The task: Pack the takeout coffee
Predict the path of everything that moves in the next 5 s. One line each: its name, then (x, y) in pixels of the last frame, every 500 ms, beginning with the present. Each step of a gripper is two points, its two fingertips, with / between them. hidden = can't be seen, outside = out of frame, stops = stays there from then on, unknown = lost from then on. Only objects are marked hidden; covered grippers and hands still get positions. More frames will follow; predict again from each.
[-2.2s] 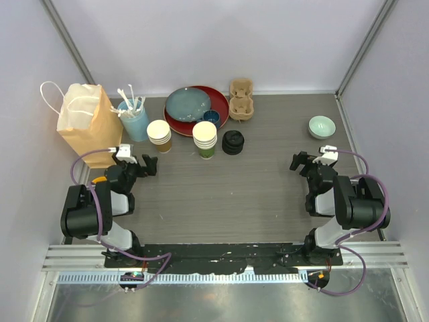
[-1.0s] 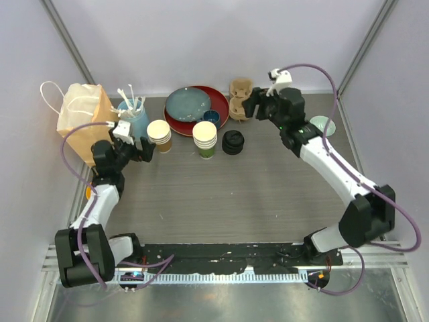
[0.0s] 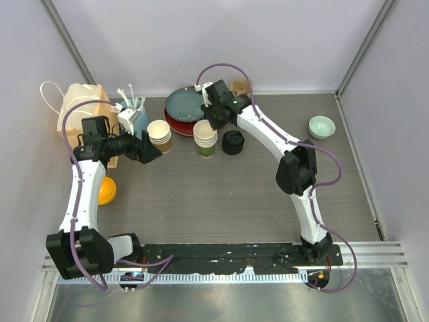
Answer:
green paper cup: (205, 135) (205, 135) (205, 135) (206, 134) (205, 134) (204, 133) (201, 133) (205, 127) (221, 112) (253, 160) (247, 163)
robot's left gripper: (147, 145)/(162, 152) (149, 146)/(163, 153) (149, 148)/(163, 156) (150, 149)/(163, 157) (149, 149)/(163, 157) (149, 149)/(163, 156) (151, 148)/(163, 152) (165, 146)/(174, 148) (159, 136)/(171, 140) (158, 131)/(171, 136) (161, 130)/(173, 137)
robot's right gripper: (212, 127)/(215, 124) (211, 128)/(215, 125) (212, 125)/(217, 122) (213, 123)/(215, 122) (214, 123)/(214, 122) (212, 123)/(212, 123) (210, 118)/(210, 118) (208, 120)/(208, 120) (233, 98)/(233, 98) (266, 154)/(267, 154) (259, 156)/(259, 155)

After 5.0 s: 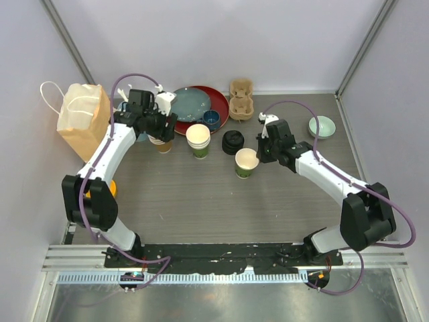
brown paper cup: (159, 134) (159, 134) (159, 134) (159, 134) (158, 133) (157, 133) (155, 128) (154, 119) (171, 141) (188, 163) (194, 173)
robot's left gripper: (161, 130)/(174, 136) (162, 130)/(171, 134) (168, 135)/(169, 136) (168, 135)/(170, 137) (168, 136)/(169, 136) (166, 133)/(167, 134) (165, 139)/(166, 139) (159, 117)/(159, 117) (183, 162)/(183, 162) (192, 177)/(192, 177) (199, 180)/(199, 180)
robot's right gripper: (258, 156)/(259, 156) (248, 153)/(260, 150) (248, 151)/(261, 148) (249, 152)/(261, 149) (248, 152)/(261, 150) (248, 154)/(261, 151) (248, 154)/(260, 151) (248, 150)/(261, 147) (249, 147)/(262, 144) (249, 146)/(262, 143) (249, 144)/(262, 140)

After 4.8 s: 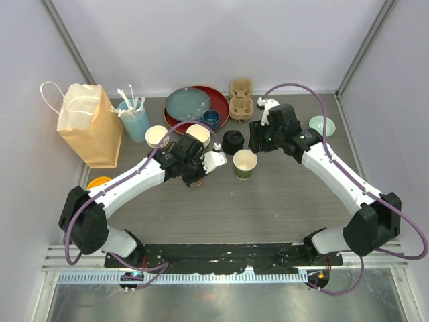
robot's left gripper: (198, 179)/(198, 179) (196, 168)/(201, 185) (152, 137)/(169, 147) (154, 144)/(171, 152) (156, 145)/(172, 154) (156, 146)/(172, 155) stops
robot's right gripper: (250, 146)/(263, 143) (243, 136)/(255, 131) (229, 135)/(235, 131) (227, 143)/(231, 139) (226, 142)/(230, 138) (225, 141)/(228, 138) (227, 139)/(227, 139) (227, 136)/(229, 133) (238, 129)/(244, 126) (239, 135)/(244, 132) (240, 139)/(243, 137)

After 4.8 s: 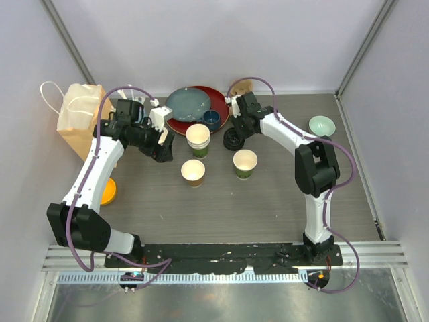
black cup lid: (234, 138) (233, 138) (234, 132) (249, 129) (246, 153) (246, 155) (246, 156) (245, 157) (246, 156) (246, 155) (245, 159)
robot's right gripper: (240, 137)/(244, 135) (241, 138)/(241, 137) (242, 130)/(243, 130) (259, 126)/(259, 126) (257, 149)/(257, 149) (255, 151)/(255, 151) (254, 152)/(254, 152) (254, 153)/(254, 153) (254, 153)/(254, 153) (256, 151)/(257, 151) (254, 156)/(254, 155)

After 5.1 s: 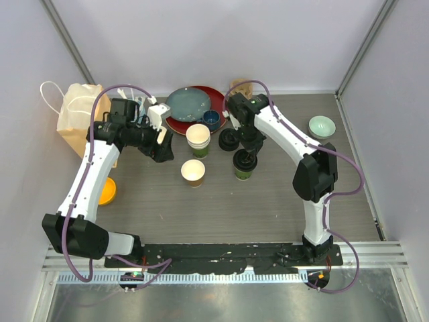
robot's left gripper: (159, 146)/(174, 157) (159, 146)/(174, 157) (161, 146)/(174, 156) (205, 153)/(214, 166) (232, 160)/(239, 165) (234, 152)/(241, 156) (233, 156)/(241, 158) (234, 156)/(241, 159) (234, 158)/(240, 160) stops
robot's right gripper: (253, 156)/(254, 156) (250, 155)/(253, 153) (247, 154)/(255, 148) (263, 154)/(273, 152) (262, 153)/(269, 152) (256, 151)/(262, 150) (251, 153)/(257, 153) (250, 155)/(254, 154) stops

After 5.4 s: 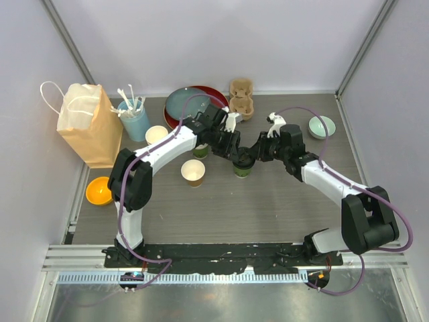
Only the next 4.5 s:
green paper cup: (243, 163) (241, 164) (237, 168) (237, 171) stops
black cup lid: (244, 158) (241, 159) (237, 164) (237, 166) stops
robot's left gripper: (233, 159)/(239, 161) (230, 158)/(240, 161) (227, 152)/(234, 154) (224, 154)/(231, 156) (225, 156)/(231, 157) (227, 159)/(232, 161) (228, 159)/(233, 160) (228, 162)/(231, 163) stops
robot's right gripper: (248, 154)/(251, 154) (247, 155)/(249, 154) (240, 157)/(242, 156) (236, 160)/(240, 155) (237, 153)/(244, 147) (244, 165)/(250, 163) (242, 163)/(247, 161) (241, 165)/(246, 164) stops

